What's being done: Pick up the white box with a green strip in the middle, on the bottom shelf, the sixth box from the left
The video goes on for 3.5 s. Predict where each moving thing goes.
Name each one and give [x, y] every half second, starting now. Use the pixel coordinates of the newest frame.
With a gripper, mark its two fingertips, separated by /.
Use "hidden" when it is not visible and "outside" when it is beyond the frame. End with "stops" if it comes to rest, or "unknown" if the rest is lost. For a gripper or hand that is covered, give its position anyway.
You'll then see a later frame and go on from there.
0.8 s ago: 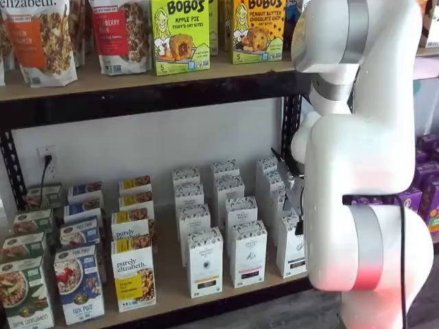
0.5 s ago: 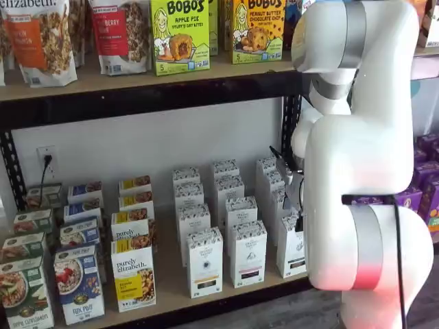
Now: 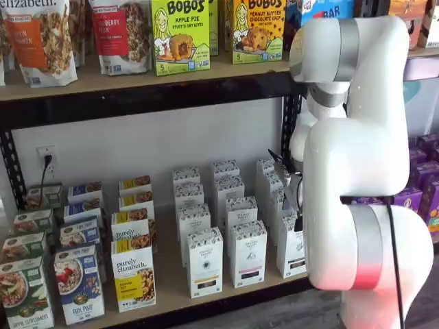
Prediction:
white box with green strip: [294, 246] [294, 246] [294, 246] [294, 246] [294, 246] [295, 246] [299, 253] [304, 260]
robot gripper: [297, 231]/[323, 226] [297, 234]/[323, 230] [297, 238]/[323, 233] [297, 241]/[322, 236] [296, 242]/[320, 237] [295, 242]/[319, 237] [298, 249]/[322, 244] [302, 256]/[327, 251]

